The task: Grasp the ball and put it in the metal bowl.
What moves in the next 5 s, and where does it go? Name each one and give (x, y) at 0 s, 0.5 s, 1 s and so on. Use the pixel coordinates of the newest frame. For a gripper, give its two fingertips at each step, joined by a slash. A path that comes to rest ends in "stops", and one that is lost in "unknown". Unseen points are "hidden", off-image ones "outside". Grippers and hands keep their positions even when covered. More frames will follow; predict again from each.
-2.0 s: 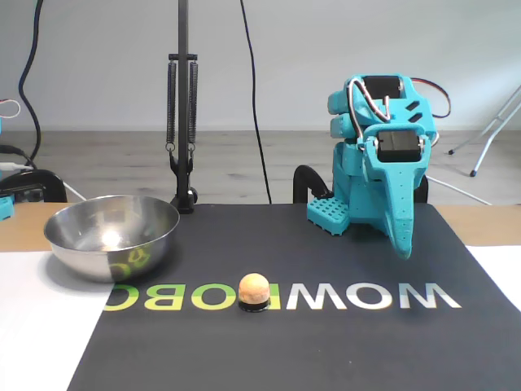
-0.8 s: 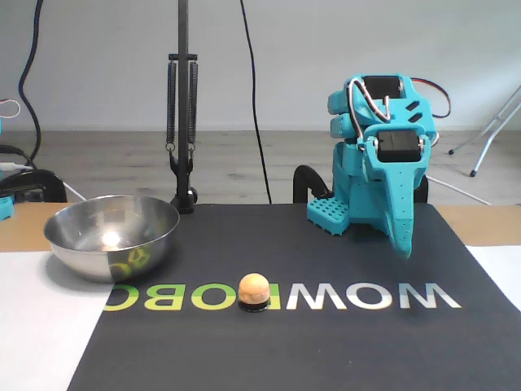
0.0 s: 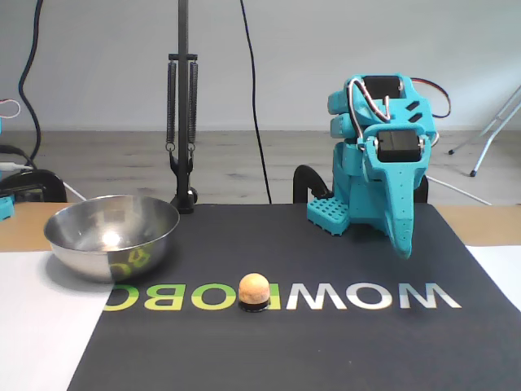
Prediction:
gripper: (403, 255)/(403, 255) (403, 255)/(403, 255) (403, 255)/(403, 255) (403, 255)/(403, 255) (403, 255)/(403, 255) (403, 254)/(403, 254) (404, 233)/(404, 233) (395, 178)/(395, 178) (393, 183)/(393, 183) (389, 205)/(389, 205) (386, 205)/(386, 205)

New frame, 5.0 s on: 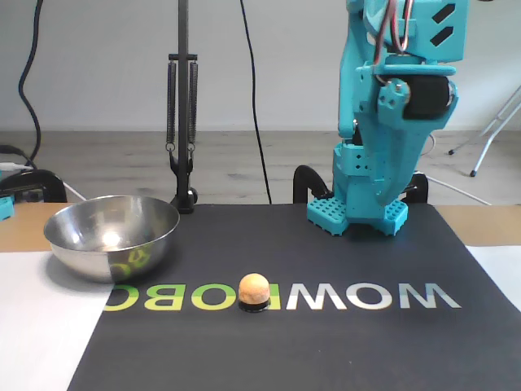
gripper: (386, 205)/(386, 205) (381, 216)/(381, 216) (376, 218)/(376, 218) (379, 223)/(379, 223) (373, 226)/(373, 226) (367, 227)/(367, 227) (351, 230)/(351, 230) (337, 235)/(338, 235) (337, 238)/(356, 242) (338, 243)/(358, 247) (338, 247)/(387, 258)

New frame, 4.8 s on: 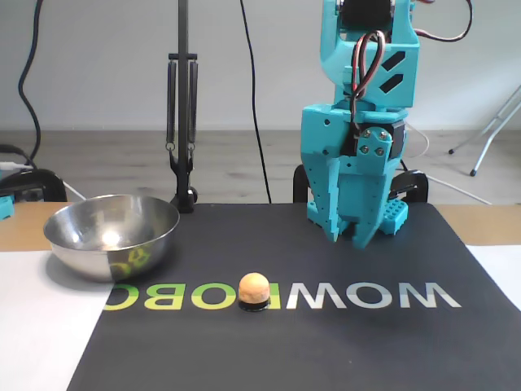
gripper: (337, 245)/(374, 252) (338, 247)/(387, 258) (331, 247)/(379, 258) (309, 243)/(354, 256) (291, 240)/(331, 254) (280, 238)/(317, 253) (271, 247)/(304, 264) (264, 246)/(296, 264) (254, 256)/(283, 274) (242, 261)/(269, 281) (244, 267)/(270, 288)

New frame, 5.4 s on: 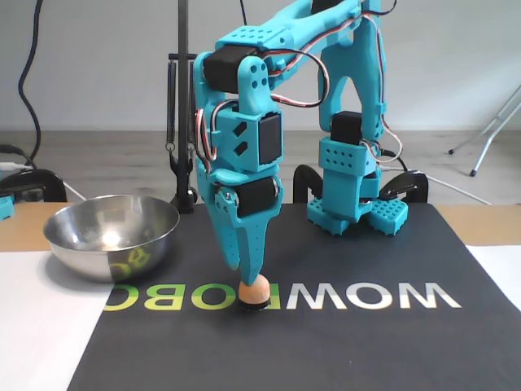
gripper: (239, 274)/(265, 295) (239, 274)/(265, 295) (237, 269)/(264, 289) (248, 271)/(277, 292) (249, 271)/(278, 292) (249, 271)/(285, 296) (253, 278)/(289, 305) (249, 288)/(286, 317) (249, 288)/(286, 317) (249, 289)/(282, 314) (250, 289)/(281, 314)

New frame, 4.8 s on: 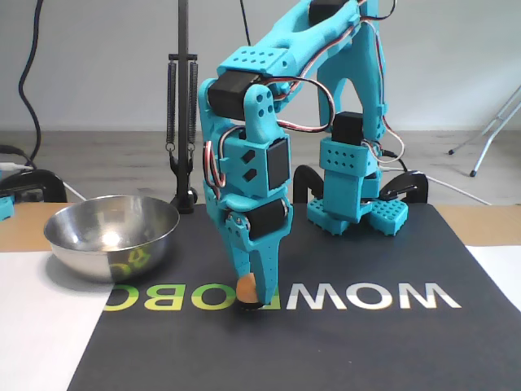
orange ball with black base: (252, 291) (249, 279) (258, 257) (276, 226) (258, 214) (222, 199) (195, 187) (168, 181) (151, 183) (134, 186) (128, 187)
gripper: (250, 289)/(281, 314) (249, 289)/(280, 314) (258, 255)/(289, 278) (279, 224)/(313, 245) (259, 214)/(285, 234) (224, 201)/(236, 219) (202, 190)/(202, 207) (178, 189)/(169, 204) (154, 198)/(131, 211) (145, 193)/(109, 202) (142, 194)/(98, 199)

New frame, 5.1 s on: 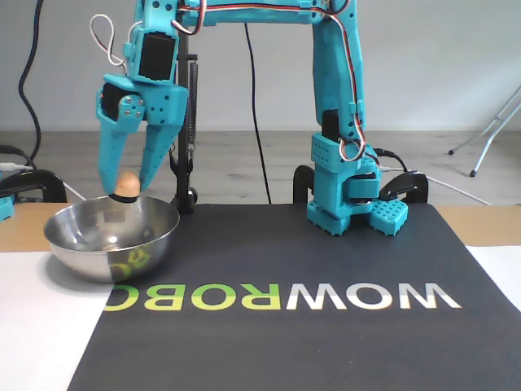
orange ball with black base: (126, 187) (127, 201) (121, 200) (118, 211) (116, 219) stops
gripper: (137, 194)/(92, 196) (138, 206)/(92, 209) (133, 207)/(86, 209) (132, 220)/(85, 224) (128, 225)/(81, 229) stops

